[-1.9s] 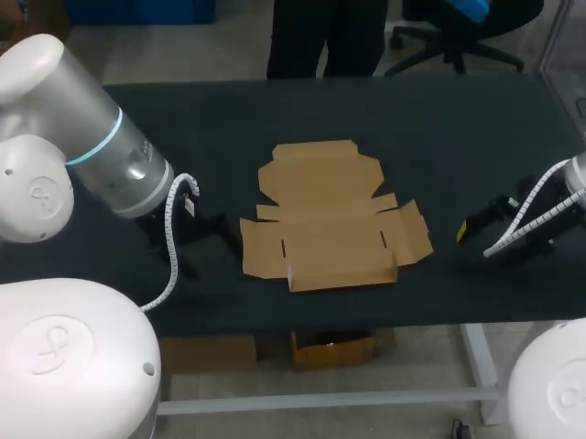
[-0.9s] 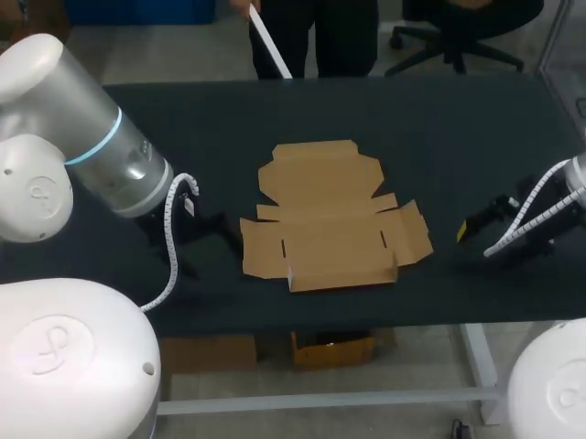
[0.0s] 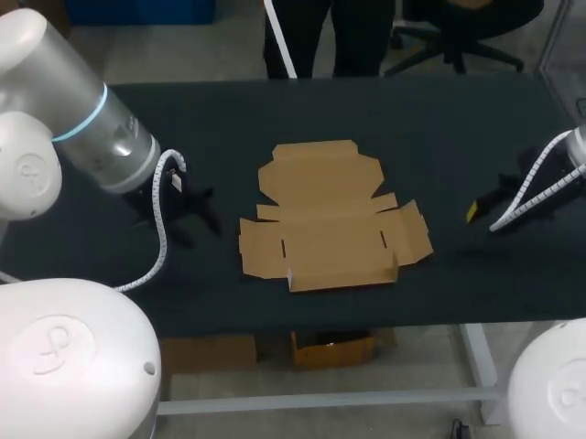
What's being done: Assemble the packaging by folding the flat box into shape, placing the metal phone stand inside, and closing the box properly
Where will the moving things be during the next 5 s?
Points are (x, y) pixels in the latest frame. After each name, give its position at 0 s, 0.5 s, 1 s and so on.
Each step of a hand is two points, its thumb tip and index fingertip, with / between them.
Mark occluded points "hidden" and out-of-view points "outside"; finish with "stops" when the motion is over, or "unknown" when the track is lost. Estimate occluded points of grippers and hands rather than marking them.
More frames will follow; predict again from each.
white and blue stick: (282, 44) (266, 44) (250, 44) (234, 44) (244, 44) (254, 44) (274, 44) (294, 44) (297, 44) (277, 44) (278, 44)
human hand: outside outside outside (218, 5)/(211, 14) (225, 5)/(218, 12) (232, 4)/(225, 10) outside outside outside outside outside
robot's left gripper: (201, 234) (202, 223) (201, 213) (204, 207) (207, 204) (214, 200) (216, 199) (217, 197) (226, 198) (232, 201) (232, 204)
robot's right gripper: (485, 224) (480, 212) (473, 201) (469, 197) (467, 196) (450, 192) (441, 196) (441, 198) (434, 193) (421, 194) (412, 198)

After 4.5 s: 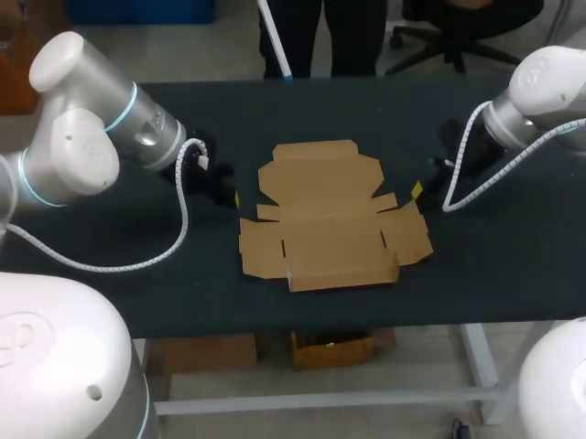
white and blue stick: (277, 44) (278, 44) (285, 44) (286, 44) (283, 44) (284, 44) (288, 44) (278, 44) (253, 44) (243, 44) (261, 44)
robot's left gripper: (232, 201) (232, 204) (230, 206) (232, 207) (237, 209) (244, 210) (248, 209) (251, 207) (247, 211) (255, 207) (261, 204)
robot's right gripper: (421, 194) (412, 198) (414, 197) (407, 197) (404, 197) (402, 202) (401, 204) (395, 205) stops

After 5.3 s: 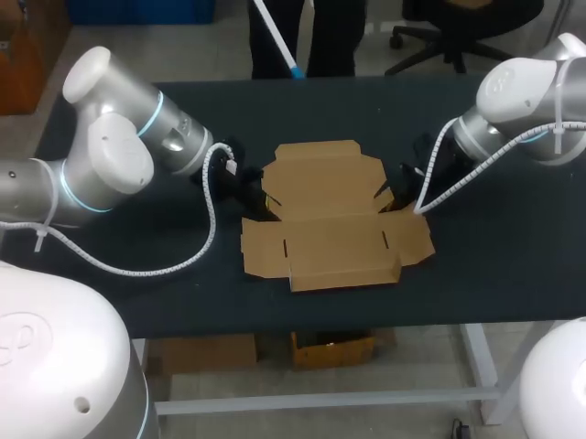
robot's left gripper: (263, 207) (262, 211) (268, 210) (272, 207) (270, 209) (274, 207) (273, 205) (280, 204) (285, 204) (288, 207) (290, 208)
robot's right gripper: (394, 206) (395, 207) (398, 204) (396, 203) (399, 205) (393, 201) (391, 202) (389, 203) (384, 204) (379, 204) (377, 207)

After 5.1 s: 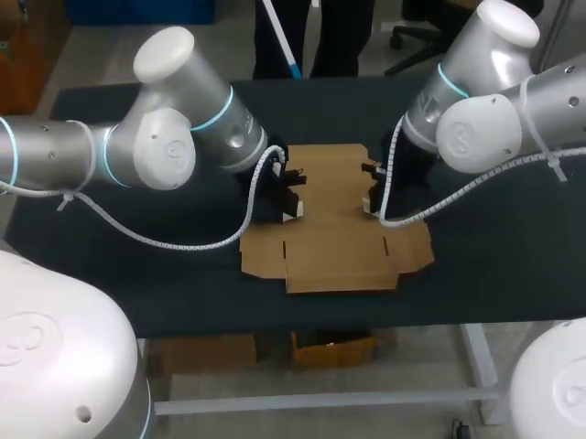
flat brown cardboard box: (334, 222) (334, 222) (334, 221) (334, 222) (334, 222) (334, 222) (334, 222) (334, 222) (334, 222) (334, 222) (288, 173)
white and blue stick: (285, 44) (288, 44) (287, 44) (275, 44) (267, 44) (270, 44) (279, 44) (296, 42) (462, 7) (381, 15) (411, 23)
human hand: outside outside outside outside outside outside outside outside outside (297, 117)/(283, 136) (223, 116)/(214, 122)
robot's left gripper: (292, 208) (294, 207) (293, 209) (290, 209) (275, 198) (260, 189) (248, 181) (240, 174) (232, 164) (234, 162) (229, 157)
robot's right gripper: (378, 207) (378, 210) (377, 211) (373, 209) (394, 199) (414, 189) (423, 181) (427, 172) (430, 163) (431, 164) (436, 156)

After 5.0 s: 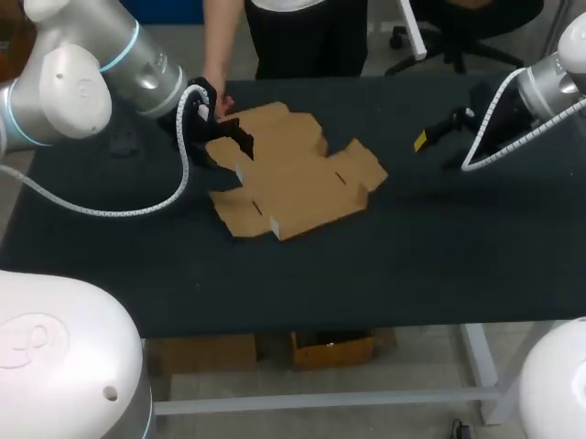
flat brown cardboard box: (288, 173) (275, 163) (270, 159) stops
white and blue stick: (411, 23) (388, 30) (378, 31) (321, 17) hidden (248, 35) (300, 35) (287, 37) (279, 38) stops
human hand: (223, 116)/(214, 122) (261, 62)/(254, 69) (283, 18)/(273, 24) outside outside outside outside outside outside outside outside
robot's left gripper: (229, 157) (225, 151) (220, 151) (208, 159) (202, 170) (205, 167) (205, 168) (197, 189) (198, 205) (202, 206) (205, 204)
robot's right gripper: (436, 156) (441, 152) (442, 146) (443, 143) (442, 140) (442, 140) (442, 140) (441, 135) stops

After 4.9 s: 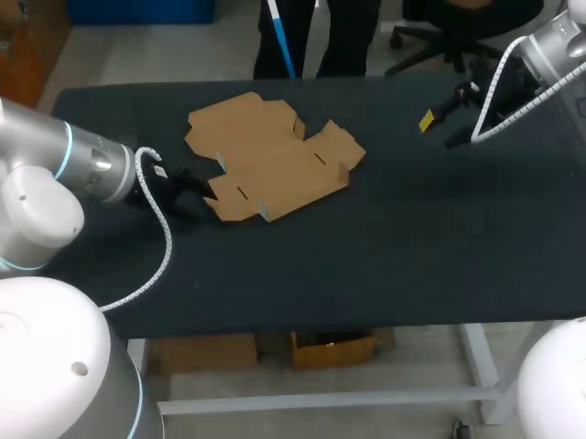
flat brown cardboard box: (270, 159) (271, 160) (272, 160) (284, 168) (298, 179) (301, 182) (301, 182) (301, 182) (303, 183) (308, 188) (313, 196)
robot's left gripper: (203, 205) (208, 203) (213, 202) (221, 207) (226, 213) (221, 206) (203, 195) (209, 197) (218, 200) (227, 206) (231, 211)
robot's right gripper: (440, 134) (443, 134) (443, 135) (444, 135) (443, 135) (443, 134) (442, 134) (441, 132) (442, 134) (449, 143) (452, 148)

